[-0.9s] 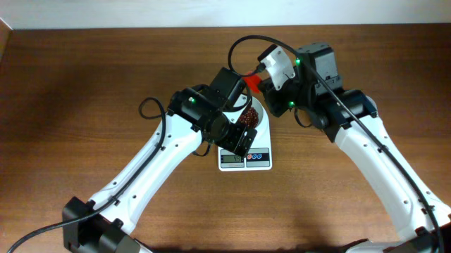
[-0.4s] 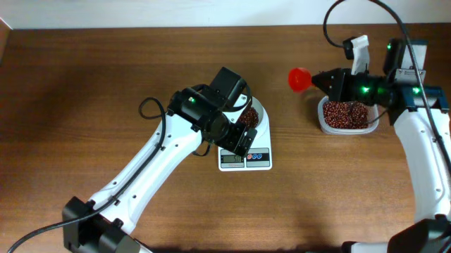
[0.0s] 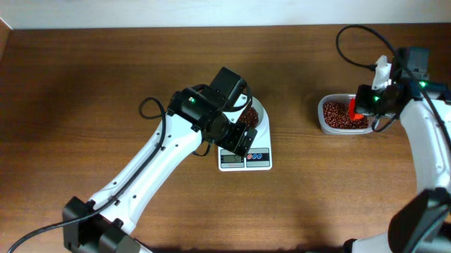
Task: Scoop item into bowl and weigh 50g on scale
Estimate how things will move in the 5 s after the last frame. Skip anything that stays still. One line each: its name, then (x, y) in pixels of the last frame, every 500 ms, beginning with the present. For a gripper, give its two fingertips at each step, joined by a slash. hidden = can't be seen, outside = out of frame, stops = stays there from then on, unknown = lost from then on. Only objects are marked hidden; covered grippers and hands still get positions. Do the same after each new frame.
red plastic scoop: (364, 108) (362, 115) (363, 114) (369, 115) stops
left gripper: (231, 107)/(244, 122) (231, 107)/(244, 122) (231, 107)/(244, 122) (231, 107)/(244, 122) (231, 107)/(244, 122) (231, 107)/(244, 122) (231, 107)/(244, 122) (231, 107)/(244, 122) (231, 107)/(244, 122) (231, 107)/(244, 122) (167, 128)/(200, 140)
right gripper: (357, 110)/(357, 105) (352, 104)/(351, 97) (342, 86)/(344, 75) (337, 94)/(341, 81) (344, 106)/(348, 88) (361, 123)/(363, 95) (378, 139)/(378, 102) (361, 145)/(374, 117) (341, 149)/(368, 132) (321, 154)/(362, 147) (320, 154)/(362, 148)

